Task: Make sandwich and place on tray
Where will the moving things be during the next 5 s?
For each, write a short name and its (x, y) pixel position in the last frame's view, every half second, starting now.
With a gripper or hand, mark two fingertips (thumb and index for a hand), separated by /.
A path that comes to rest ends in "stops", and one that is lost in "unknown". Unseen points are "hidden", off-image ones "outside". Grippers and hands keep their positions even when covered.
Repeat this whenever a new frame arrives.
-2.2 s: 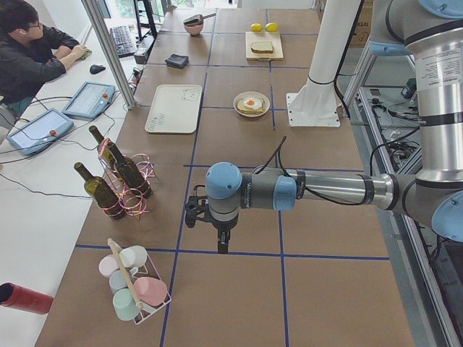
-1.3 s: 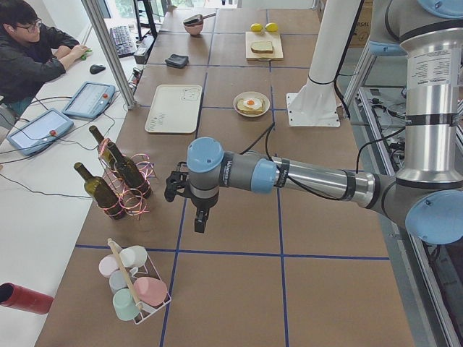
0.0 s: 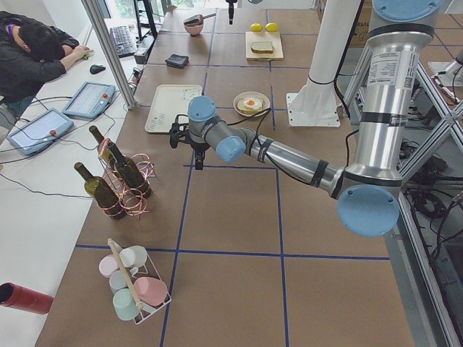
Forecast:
plain bread slice: (262, 47) (262, 47) (262, 47) (262, 47) (262, 47) (262, 47) (262, 47) (262, 47) (260, 47) (251, 48) (242, 49)
hand on the left: (84, 49)/(93, 51) (85, 49)/(93, 51) (85, 49)/(94, 51) (86, 49)/(94, 51) (84, 48)/(92, 49) (82, 47)/(89, 47) (68, 60)/(74, 61) (49, 78)/(53, 81) (34, 93)/(37, 96) (35, 90)/(39, 93) (36, 88)/(40, 90)
hand on the right: (65, 53)/(69, 55) (65, 53)/(69, 55) (64, 53)/(68, 55) (63, 53)/(68, 56) (63, 52)/(67, 55) (62, 52)/(67, 54) (60, 55)/(64, 57) (58, 59)/(61, 61) (55, 63)/(58, 64) (54, 66)/(57, 68) (52, 69)/(55, 71)
robot's left gripper: (200, 167)/(201, 147) (208, 153)/(208, 134) (217, 138)/(216, 121) (220, 132)/(218, 115) stops
robot's right gripper: (233, 25)/(233, 19) (245, 33)/(246, 28) (253, 40)/(253, 35) (257, 44)/(257, 39) (261, 45)/(260, 41) (262, 45)/(262, 42) (263, 45)/(262, 42) (263, 45)/(263, 44) (262, 45)/(262, 44) (259, 42)/(259, 42) (247, 40)/(247, 40)

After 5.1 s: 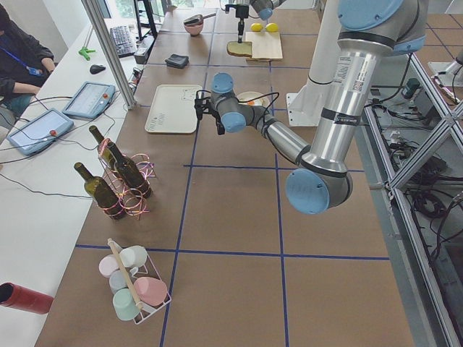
plain bread slice: (239, 49) (243, 69) (246, 90) (248, 100) stops
hand on the right: (51, 70)/(54, 72) (51, 70)/(54, 73) (51, 71)/(54, 73) (49, 73)/(52, 75) (44, 76)/(48, 79) (43, 77)/(46, 80) (45, 74)/(48, 77) (46, 73)/(49, 76) (48, 73)/(51, 76) (49, 73)/(52, 75) (53, 70)/(57, 71)
robot's left gripper: (220, 133)/(217, 116) (219, 135)/(217, 118) (219, 135)/(217, 118) (219, 136)/(217, 119) (224, 131)/(222, 114) (239, 124)/(238, 109) (252, 121)/(251, 111) (255, 120)/(254, 113) (255, 121)/(254, 116) (254, 119)/(253, 116) (253, 116)/(253, 115)
robot's right gripper: (242, 43)/(242, 43) (237, 67)/(237, 67) (245, 91)/(245, 91) (246, 95)/(246, 94) (242, 84)/(242, 82) (232, 71)/(235, 67) (230, 63)/(231, 57) (230, 61)/(231, 54) stops

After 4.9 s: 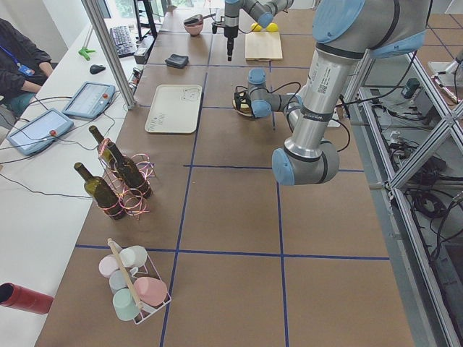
plain bread slice: (249, 101) (239, 95) (229, 89) (202, 88) (186, 93) (178, 99) (172, 105) stops
round cream plate: (251, 104) (242, 98) (232, 91) (205, 90) (189, 95) (181, 101) (174, 106) stops
toast with fried egg: (250, 105) (241, 98) (231, 92) (204, 91) (188, 95) (180, 102) (174, 108) stops
hand on the right: (49, 73)/(52, 75) (63, 60)/(70, 59) (78, 47)/(87, 43) (72, 45)/(79, 42) (64, 49)/(70, 48) (57, 56)/(64, 55) (52, 62)/(59, 62) (51, 62)/(58, 62) (51, 63)/(57, 63) (48, 61)/(54, 61) (45, 59)/(51, 59)
robot's left gripper: (254, 117)/(253, 116) (251, 110)/(251, 109) (244, 102)/(243, 101) (216, 100)/(215, 99) (194, 106)/(194, 106) (187, 114)/(187, 114) (188, 116)/(187, 115) (193, 120)/(187, 107) (199, 123)/(195, 108) (199, 126)/(199, 111) (186, 148)/(191, 131)
robot's right gripper: (230, 61)/(231, 54) (230, 55)/(231, 47) (231, 47)/(229, 38) (231, 39)/(229, 31) (231, 38)/(229, 29) (230, 37)/(228, 29) (230, 37)/(228, 29) (230, 37)/(228, 29) (229, 33)/(228, 25) (228, 19)/(225, 10) (229, 9)/(226, 3)

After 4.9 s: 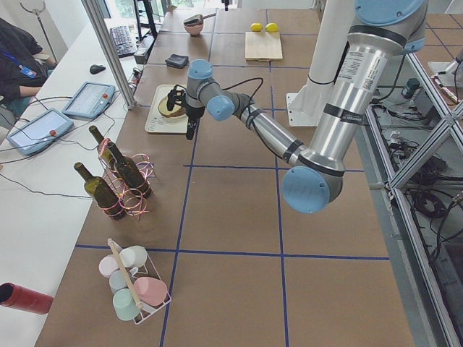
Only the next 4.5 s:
robot's left gripper: (190, 139)/(194, 123) (184, 180)/(193, 161) (189, 219)/(197, 197) (205, 242)/(211, 217) (207, 245)/(212, 220) (204, 244)/(209, 219) stops
robot's right gripper: (228, 11)/(225, 4) (229, 9)/(227, 3) (231, 4)/outside (232, 1)/outside stops

